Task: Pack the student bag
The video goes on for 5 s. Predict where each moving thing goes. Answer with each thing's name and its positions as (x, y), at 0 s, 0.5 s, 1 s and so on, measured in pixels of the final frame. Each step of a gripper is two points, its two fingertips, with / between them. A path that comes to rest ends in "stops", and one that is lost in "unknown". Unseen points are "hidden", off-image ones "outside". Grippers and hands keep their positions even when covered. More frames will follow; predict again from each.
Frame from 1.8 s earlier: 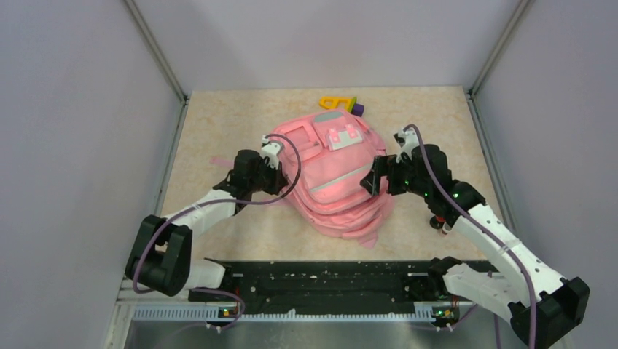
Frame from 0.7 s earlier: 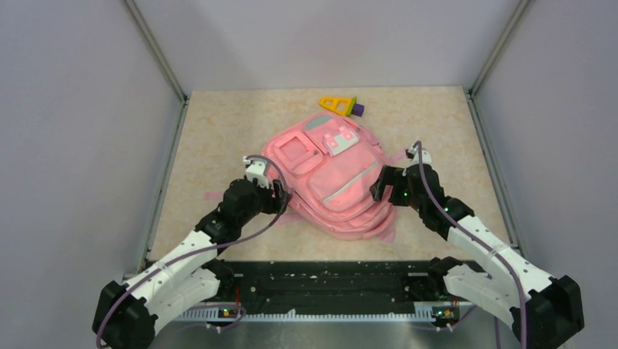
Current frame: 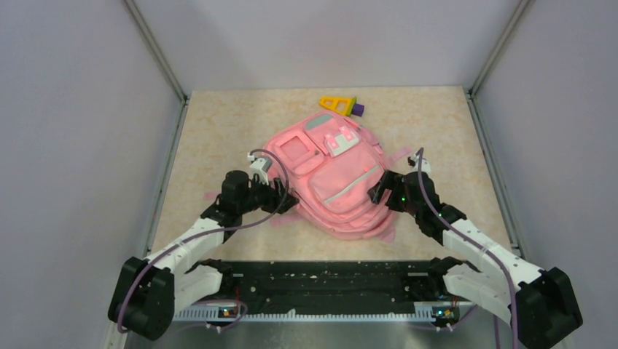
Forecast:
robot's left gripper: (286, 196)/(298, 199) (292, 195)/(294, 196) (288, 196)/(290, 197) (289, 199)/(291, 200) (307, 217)/(309, 219) (334, 234)/(336, 236) (332, 230)/(352, 243) (303, 212)/(324, 214) (281, 204)/(302, 199) (285, 197)/(301, 192) (288, 199)/(302, 195)
robot's right gripper: (370, 191)/(393, 197) (370, 191)/(392, 197) (369, 191)/(391, 197) (367, 190)/(388, 196) (366, 191)/(384, 196) (364, 186)/(383, 191) (367, 191)/(388, 195) (368, 208)/(387, 209) (344, 229)/(361, 226) (342, 231)/(355, 230) (340, 236)/(349, 235)

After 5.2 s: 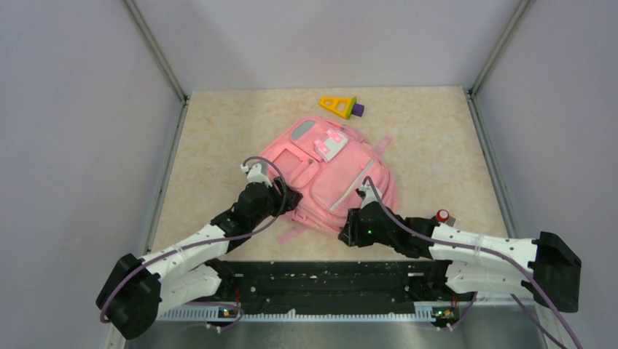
pink backpack: (327, 176) (328, 176) (328, 173) (327, 170) (325, 167) (324, 166) (324, 165) (323, 165) (319, 156) stops
robot's left gripper: (289, 199)/(301, 195) (290, 197)/(298, 195) (292, 189)/(292, 189) (284, 171)/(284, 171) (267, 161)/(287, 155) (283, 196)/(300, 190) (293, 212)/(303, 206) (298, 209)/(298, 209) (275, 188)/(275, 188) (268, 187)/(278, 182) (290, 201)/(304, 196)
robot's right gripper: (339, 236)/(347, 234) (343, 235)/(345, 234) (343, 228)/(344, 228) (342, 220)/(343, 220) (339, 210)/(339, 210) (331, 210)/(332, 209) (328, 210)/(329, 209) (331, 207)/(332, 206) (349, 194)/(350, 193) (354, 190)/(355, 190) (354, 189)/(355, 189)

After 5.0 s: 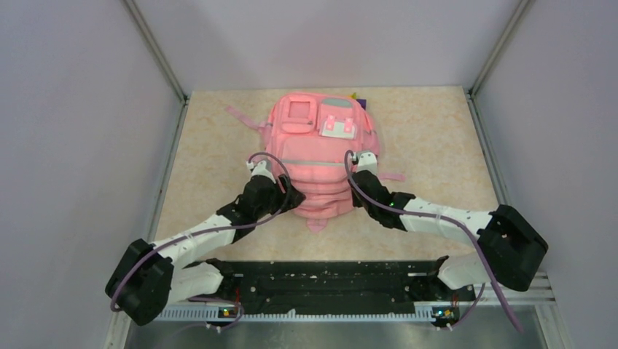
pink backpack: (320, 154) (320, 155) (317, 159) (314, 161) (305, 168) (299, 174) (299, 174) (299, 174) (300, 175) (301, 175) (307, 174)
robot's left gripper: (290, 201)/(304, 196) (293, 202)/(293, 202) (280, 202)/(280, 202) (273, 205)/(273, 205) (264, 209)/(264, 209) (253, 211)/(253, 211) (253, 211)/(253, 211) (253, 211)/(253, 211) (254, 212)/(254, 212) (260, 216)/(260, 216) (269, 214)/(269, 214)
robot's right gripper: (355, 189)/(355, 189) (356, 188)/(357, 188) (360, 181)/(361, 180) (362, 167)/(363, 167) (362, 166)/(379, 163) (333, 190)/(350, 174) (320, 209)/(330, 193) (317, 209)/(324, 196) (314, 208)/(315, 207) (311, 216)/(312, 215) (300, 212)/(301, 212)

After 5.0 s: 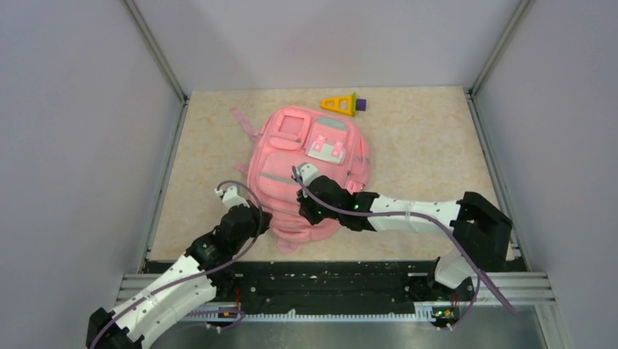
pink backpack: (307, 174) (314, 170) (319, 167) (320, 167) (321, 167) (322, 168) (321, 175) (309, 182) (304, 171) stops
robot's left gripper: (270, 215)/(270, 215) (297, 217)/(297, 217) (319, 216)/(322, 215) (281, 194)/(299, 191) (268, 178)/(281, 173) (283, 172)/(283, 172) (273, 176)/(273, 176) (258, 180)/(258, 180) (277, 194)/(277, 194) (274, 194)/(274, 194) (270, 196)/(280, 193)
robot's right gripper: (300, 212)/(300, 211) (314, 199)/(314, 199) (336, 197)/(336, 196) (344, 197)/(345, 197) (346, 198)/(347, 198) (341, 204)/(342, 204) (318, 215)/(318, 215) (296, 221)/(297, 221) (329, 200)/(330, 199) (318, 217)/(319, 216) (304, 218)/(321, 211)

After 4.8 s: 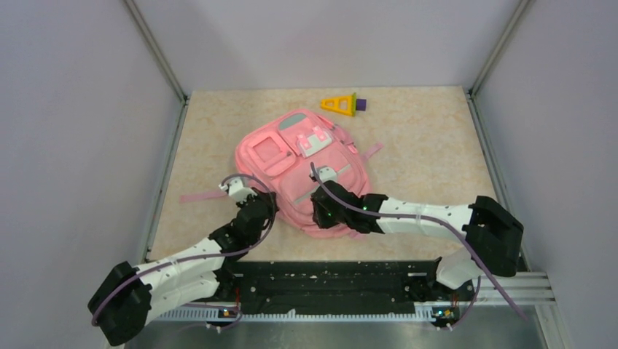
red and black stamp: hidden (438, 220) (438, 220) (438, 220) (438, 220) (438, 220) (438, 220) (438, 220) (431, 216) (406, 199) (356, 169)
robot's left gripper: (273, 194)/(274, 193) (274, 186)/(287, 187) (327, 182)/(343, 194) (324, 178)/(339, 190) (323, 178)/(337, 189) (324, 178)/(324, 178) (319, 172)/(319, 172) (317, 171)/(317, 171) (312, 173)/(312, 173) stops
robot's right gripper: (313, 218)/(316, 217) (325, 185)/(350, 178) (380, 174)/(407, 177) (385, 170)/(412, 174) (388, 170)/(416, 173) (406, 176)/(435, 185) (428, 189)/(455, 205) (424, 202)/(449, 220) (428, 211)/(436, 217) (413, 199)/(422, 204) (353, 165)/(361, 165)

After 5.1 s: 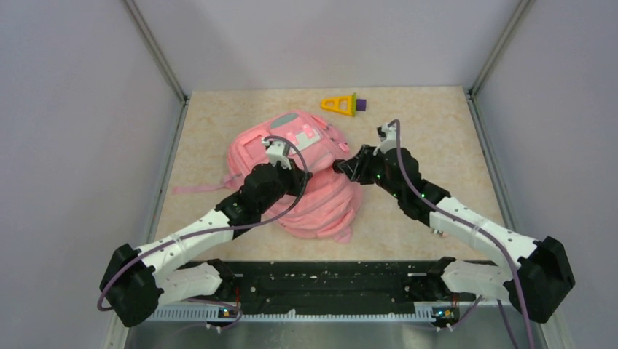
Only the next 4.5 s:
red and black stamp: (343, 167) (322, 177) stops
robot's right gripper: (341, 164)/(349, 164) (319, 175)/(327, 174) (308, 171)/(317, 168) (314, 181)/(336, 171) (354, 184)/(383, 180) (417, 187)/(443, 203) (431, 208)/(455, 227) (419, 217)/(437, 230) stops

